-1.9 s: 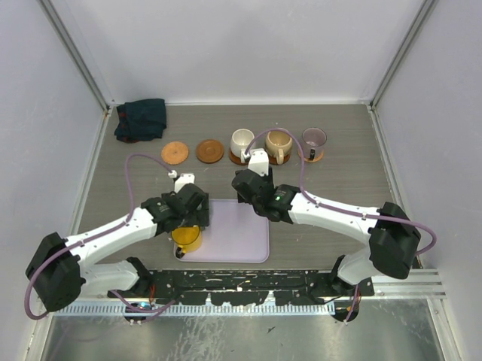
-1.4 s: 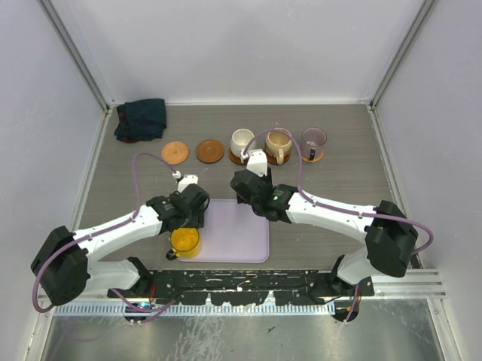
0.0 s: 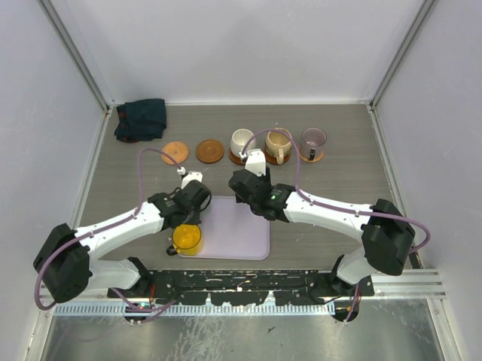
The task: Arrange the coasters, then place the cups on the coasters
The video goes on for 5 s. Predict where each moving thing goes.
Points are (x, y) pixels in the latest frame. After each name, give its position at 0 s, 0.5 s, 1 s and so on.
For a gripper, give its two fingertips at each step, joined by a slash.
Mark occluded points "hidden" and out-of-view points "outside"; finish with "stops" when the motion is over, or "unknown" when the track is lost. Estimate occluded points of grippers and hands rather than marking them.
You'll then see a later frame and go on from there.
robot's left gripper: (191, 216)/(195, 216) (189, 213)/(194, 213) (190, 190)/(194, 191) (191, 169)/(195, 169) (195, 156)/(199, 156) (199, 157)/(203, 157) (202, 156)/(206, 156) stops
robot's right gripper: (242, 189)/(259, 186) (242, 187)/(259, 185) (249, 188)/(262, 187) (243, 187)/(250, 186) (229, 180)/(234, 180) (226, 186)/(230, 185) (223, 188)/(226, 187) stops

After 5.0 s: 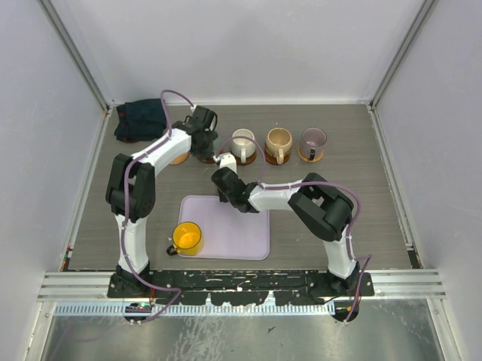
robot's left gripper: (204, 156)/(208, 156) (203, 158)/(210, 158) (198, 160)/(212, 160) (188, 155)/(209, 154) (170, 176)/(195, 173) (182, 209)/(209, 211) (167, 228)/(195, 229) (163, 247)/(191, 246) (170, 248)/(198, 247) (173, 251)/(200, 251) (170, 250)/(197, 250)
robot's right gripper: (221, 191)/(224, 190) (221, 192)/(224, 191) (221, 192)/(224, 191) (224, 192)/(227, 191) (232, 165)/(241, 163) (241, 168)/(265, 165) (244, 176)/(270, 173) (244, 178)/(270, 175) (245, 179)/(270, 176) stops

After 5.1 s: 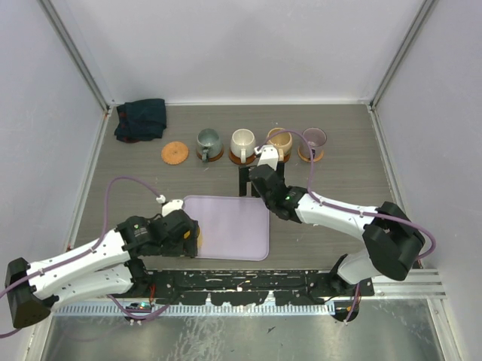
yellow mug: (188, 237) (187, 236) (187, 234) (187, 231) (187, 228) (186, 221) (181, 201) (167, 178) (165, 161) (167, 153) (170, 148)
robot's left gripper: (169, 250)/(196, 250) (172, 250)/(191, 249) (172, 252)/(189, 251) (177, 251)/(188, 251) (183, 249)/(187, 249) (181, 242)/(185, 242) (178, 221)/(182, 221) (164, 196)/(168, 196) (164, 176)/(167, 176) (167, 168)/(170, 168) (170, 164)/(173, 163)
robot's right gripper: (242, 182)/(267, 179) (242, 182)/(267, 179) (242, 183)/(267, 180) (241, 184)/(266, 181) (241, 185)/(266, 182) (238, 185)/(262, 182) (233, 190)/(253, 186) (227, 186)/(241, 182) (223, 191)/(231, 188) (214, 193)/(221, 190) (209, 199)/(216, 196)

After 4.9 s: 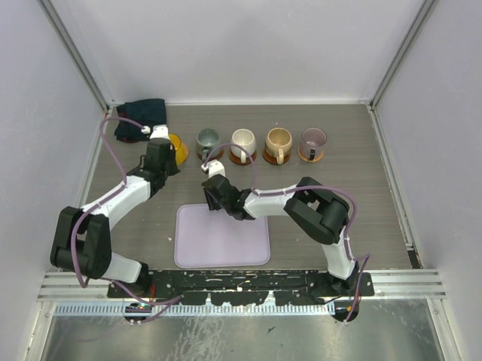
robot's right gripper: (208, 200)/(215, 197) (216, 197)/(224, 194) (223, 199)/(231, 196) (225, 200)/(232, 198) (228, 200)/(236, 198) (254, 191)/(262, 191) (262, 192)/(271, 191) stops

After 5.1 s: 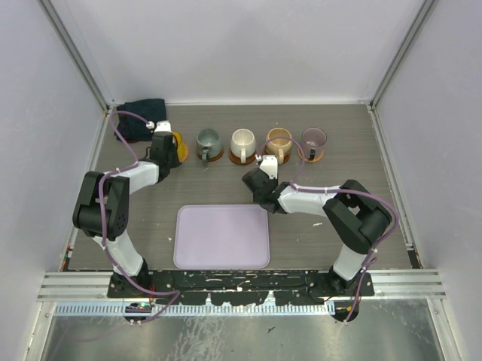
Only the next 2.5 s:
robot's left gripper: (170, 158)/(174, 158) (167, 157)/(177, 155) (161, 156)/(174, 153) (135, 150)/(161, 141) (127, 168)/(154, 156) (130, 181)/(155, 169)
robot's right gripper: (260, 194)/(269, 193) (260, 194)/(269, 193) (260, 192)/(269, 192) (269, 174)/(294, 176) (320, 166)/(345, 179) (342, 168)/(365, 186)

